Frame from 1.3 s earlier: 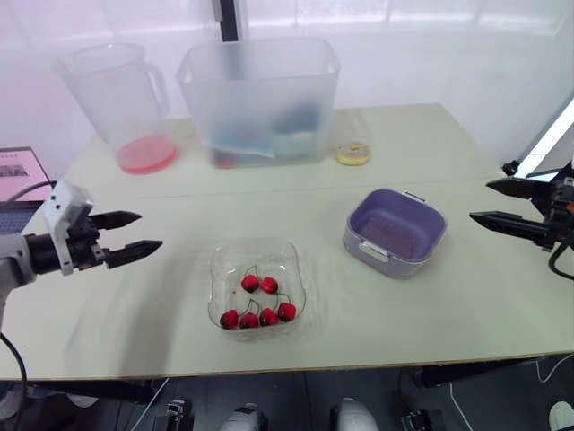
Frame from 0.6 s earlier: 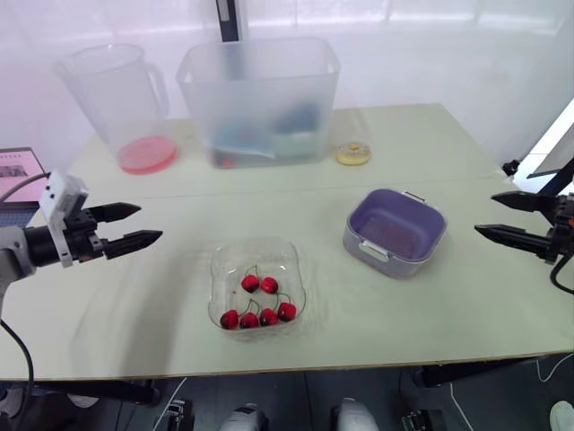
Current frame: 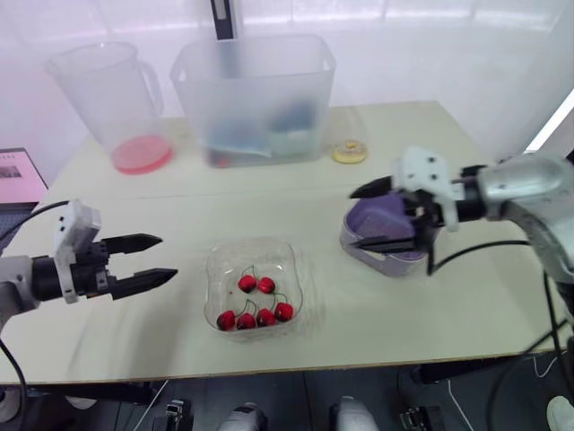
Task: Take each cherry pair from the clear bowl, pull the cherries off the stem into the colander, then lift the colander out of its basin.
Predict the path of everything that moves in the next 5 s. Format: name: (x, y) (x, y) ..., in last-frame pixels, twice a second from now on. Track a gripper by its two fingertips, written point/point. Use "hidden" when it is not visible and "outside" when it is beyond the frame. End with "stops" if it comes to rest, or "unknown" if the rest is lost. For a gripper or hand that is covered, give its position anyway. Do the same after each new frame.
red cherry: (265, 286) (264, 285) (262, 284) (260, 283) (262, 282) (263, 282) (266, 268) (255, 233) (247, 206) (253, 211) (250, 214)
red cherry: (247, 283) (245, 282) (243, 282) (242, 281) (244, 281) (246, 283) (248, 275) (235, 238) (226, 210) (231, 215) (227, 219)
red cherry: (283, 312) (282, 312) (280, 312) (279, 311) (285, 308) (290, 304) stops
red cherry: (265, 318) (264, 318) (262, 318) (261, 317) (269, 316) (274, 312) stops
green forked cherry stem: (250, 271) (249, 271) (247, 270) (246, 269) (249, 269) (249, 268) (250, 254) (235, 218) (224, 191) (230, 196) (228, 201)
red cherry pair with stem: (236, 318) (234, 317) (231, 316) (231, 315) (239, 314) (244, 313) stops
left gripper: (163, 240)/(178, 271) (165, 243)/(181, 278) (168, 246)/(184, 285) (170, 249)/(187, 291) (172, 250)/(189, 290) (175, 247)/(192, 287) (178, 233)/(196, 269) (193, 190)/(212, 217) (209, 160)/(228, 181) (226, 181)/(239, 200) (236, 189)/(242, 196)
right gripper: (349, 197)/(350, 244) (317, 224)/(316, 265) (286, 250)/(283, 287) (261, 272)/(257, 302) (263, 274)/(258, 293) (264, 276)/(260, 294) (265, 260)/(264, 274) (248, 225)/(250, 239) (236, 198)/(240, 212) (242, 204)/(246, 216) (238, 207)/(243, 220)

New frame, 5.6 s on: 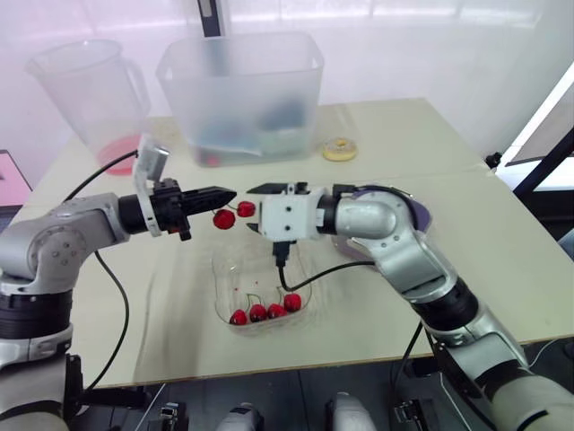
red cherry: (246, 209) (260, 218) (273, 227) (271, 229) (270, 236) (274, 238) (275, 235) (275, 233) (275, 238) (292, 237) (339, 225)
red cherry: (224, 219) (234, 227) (245, 233) (244, 235) (246, 239) (246, 242) (248, 240) (248, 238) (245, 242) stops
green forked cherry stem: (224, 203) (235, 209) (246, 215) (246, 216) (246, 221) (247, 224) (249, 222) (249, 220) (248, 224) (253, 227) (258, 225)
left gripper: (235, 191)/(237, 194) (248, 198)/(249, 200) (260, 204)/(262, 207) (261, 205)/(262, 207) (263, 208)/(264, 212) (263, 212)/(264, 215) (264, 210)/(266, 214) (265, 209)/(266, 212) (263, 212)/(265, 216) stops
right gripper: (246, 191)/(246, 224) (275, 183)/(268, 224) (262, 210)/(258, 244) (265, 218)/(261, 241) (257, 228)/(253, 247) (271, 233)/(265, 257) (266, 224)/(263, 255) (262, 226)/(258, 247) (260, 235)/(257, 247) (276, 237)/(275, 247) (326, 220)/(324, 230)

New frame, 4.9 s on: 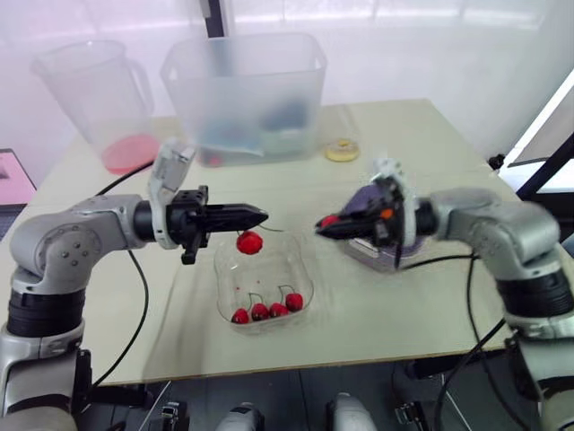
red cherry: (330, 224) (373, 227) (383, 227) (383, 227) hidden hidden hidden (383, 227) (385, 228) stops
red cherry: (249, 242) (251, 239) (258, 231) (264, 227) (265, 226) (264, 225) (263, 225) (286, 236) (328, 232) (366, 220) (360, 229)
green forked cherry stem: (257, 225) (258, 222) (266, 213) (272, 209) (273, 209) (273, 209) (274, 210) (276, 210) (276, 208) (274, 208) (251, 213)
left gripper: (267, 214)/(269, 216) (268, 211)/(270, 213) (274, 199)/(276, 203) (278, 194)/(280, 198) (279, 195)/(281, 199) (279, 197)/(281, 200) (280, 199)/(282, 202) (283, 195)/(285, 198) (282, 191)/(284, 195) (279, 191)/(281, 194) (257, 198)/(258, 201)
right gripper: (316, 224)/(315, 232) (369, 202)/(361, 222) (349, 181)/(345, 216) (271, 198)/(264, 235) (254, 208)/(247, 239) (254, 214)/(249, 237) (254, 220)/(251, 234) (277, 233)/(275, 245) (321, 227)/(318, 240) (363, 205)/(360, 224) (350, 179)/(354, 220)

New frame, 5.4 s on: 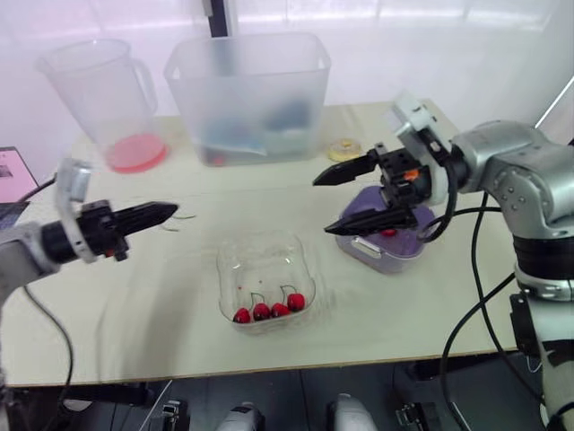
red cherry: (295, 303) (295, 303) (295, 303) (291, 303) (293, 302) (296, 300) (299, 296) (295, 283) (279, 241) (264, 172) (256, 171)
red cherry: (279, 311) (279, 311) (279, 311) (274, 312) (278, 311) (282, 310) (289, 309) (287, 296) (268, 251) (251, 184) (244, 184)
green forked cherry stem: (174, 219) (135, 303) (135, 305) (132, 308) (134, 306) hidden hidden hidden (133, 307) stops
green forked cherry stem: (287, 292) (287, 292) (287, 292) (282, 293) (284, 292) (286, 291) (288, 290) (291, 288) hidden (251, 162) (244, 162)
red cherry pair with stem: (251, 312) (251, 312) (251, 312) (248, 312) (249, 312) (254, 312) (260, 314) stops
left gripper: (178, 205)/(179, 207) (140, 287)/(141, 289) (104, 231)/(107, 233) (182, 200)/(188, 229) (181, 244)/(189, 277) (179, 251)/(190, 285) (184, 249)/(197, 282) (191, 239)/(206, 271) (202, 204)/(215, 227) (223, 154)/(235, 162) (248, 152)/(256, 158)
right gripper: (312, 184)/(324, 230) (292, 180)/(301, 224) (300, 194)/(309, 235) (290, 232)/(292, 274) (286, 266)/(282, 298) (290, 283)/(289, 305) (298, 287)/(298, 304) (293, 276)/(293, 291) (276, 234)/(278, 249) (261, 164)/(266, 180) (253, 163)/(257, 178)

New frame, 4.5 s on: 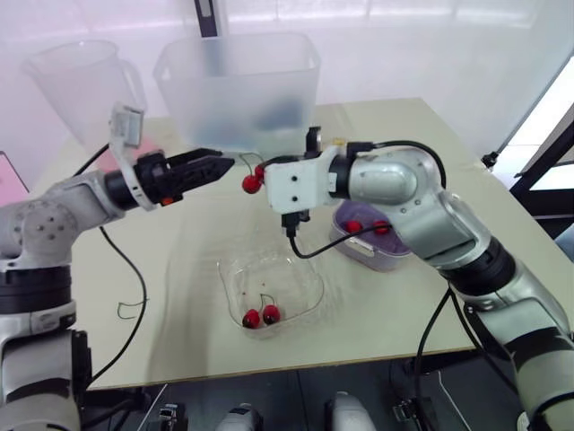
red cherry: (264, 172) (256, 171) (253, 171) (252, 171) (250, 178) (251, 189) (257, 202) (264, 216) (267, 228) (268, 241) (352, 196)
red cherry: (251, 184) (244, 184) (242, 186) (241, 188) (237, 196) (233, 206) (236, 218) (240, 230) (243, 231) (246, 228) (242, 232)
green forked cherry stem: (251, 162) (244, 162) (242, 162) (242, 162) (240, 167) (240, 177) (246, 188) (252, 199) stops
left gripper: (223, 154)/(235, 162) (248, 152)/(256, 158) (252, 148)/(258, 152) (251, 143)/(255, 146) (250, 149)/(252, 151) (250, 161)/(252, 164) (258, 172)/(260, 175) (266, 183)/(268, 185) (268, 184)/(270, 187) (270, 183)/(272, 187) (265, 187)/(266, 189)
right gripper: (261, 164)/(266, 180) (253, 163)/(257, 178) (250, 163)/(255, 178) (250, 163)/(254, 178) (267, 160)/(263, 188) (288, 161)/(273, 204) (273, 182)/(264, 215) (259, 203)/(256, 227) (257, 219)/(255, 237) (258, 233)/(257, 247) (345, 189)/(341, 201)

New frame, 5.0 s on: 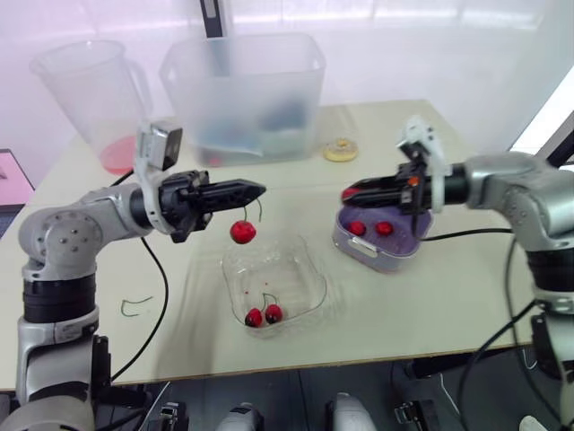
red cherry: (352, 196) (362, 214) (372, 232) (376, 242) (374, 242) hidden hidden (378, 243) stops
red cherry: (242, 232) (248, 225) (254, 219) (258, 215) (260, 216) (261, 221) (273, 244) (346, 231) (380, 226) (375, 230) hidden
green forked cherry stem: (252, 203) (257, 197) (262, 190) (266, 187) (269, 187) (271, 191) (272, 196) (266, 200) (255, 201) (191, 233) (149, 289)
left gripper: (265, 187)/(266, 189) (269, 179)/(271, 182) (274, 172)/(276, 175) (278, 167)/(280, 171) (281, 169)/(283, 171) (284, 174)/(286, 176) (287, 174)/(289, 177) (280, 174)/(282, 177) (269, 176)/(271, 179) (204, 210)/(206, 213) (159, 268)/(161, 270)
right gripper: (345, 189)/(341, 201) (317, 192)/(313, 213) (288, 196)/(285, 224) (262, 202)/(258, 230) (244, 210)/(239, 228) (245, 217)/(243, 227) (260, 243)/(258, 253) (337, 228)/(333, 239) (385, 204)/(375, 229) (331, 184)/(343, 229) (306, 189)/(325, 240)

